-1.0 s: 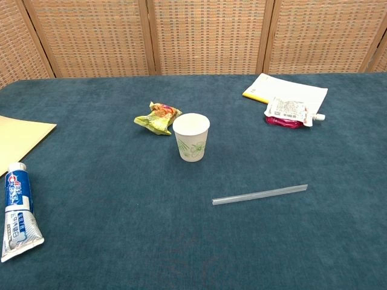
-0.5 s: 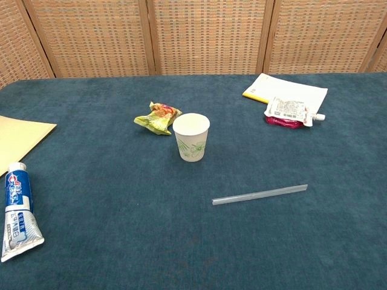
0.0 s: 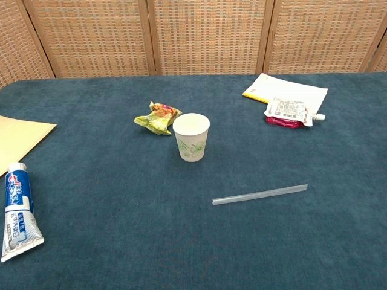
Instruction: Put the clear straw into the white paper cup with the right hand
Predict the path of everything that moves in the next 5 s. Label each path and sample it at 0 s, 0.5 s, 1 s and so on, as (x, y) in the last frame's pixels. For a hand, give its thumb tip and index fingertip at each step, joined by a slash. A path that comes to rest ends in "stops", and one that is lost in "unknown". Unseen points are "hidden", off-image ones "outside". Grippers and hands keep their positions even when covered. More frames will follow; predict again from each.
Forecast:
clear straw: (260, 195) (260, 195) (260, 195) (260, 195) (260, 195) (260, 195) (261, 197) (263, 195) (255, 129) (227, 85) (189, 61)
right robot hand: outside (382, 182)/(363, 146) (300, 193)/(290, 171) (279, 195)/(271, 179) (270, 199)/(264, 185) (270, 198)/(265, 187) (269, 201)/(267, 193) (271, 198)/(269, 189) (262, 134)/(262, 126) (233, 94)/(235, 87) (192, 74)/(195, 69)

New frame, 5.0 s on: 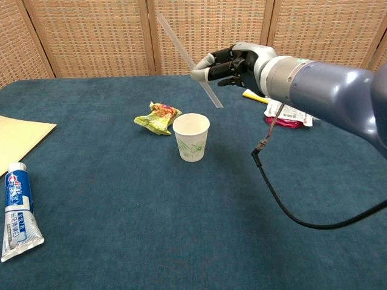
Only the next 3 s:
clear straw: (189, 61) (182, 59) (179, 60) (175, 69) (174, 79) (173, 124) (171, 123)
right robot hand: (192, 74)/(195, 69) (183, 72)/(186, 68) (177, 73)/(181, 69) (173, 82)/(178, 79) (171, 90)/(176, 86) (166, 93)/(172, 85) (203, 79)/(208, 67)

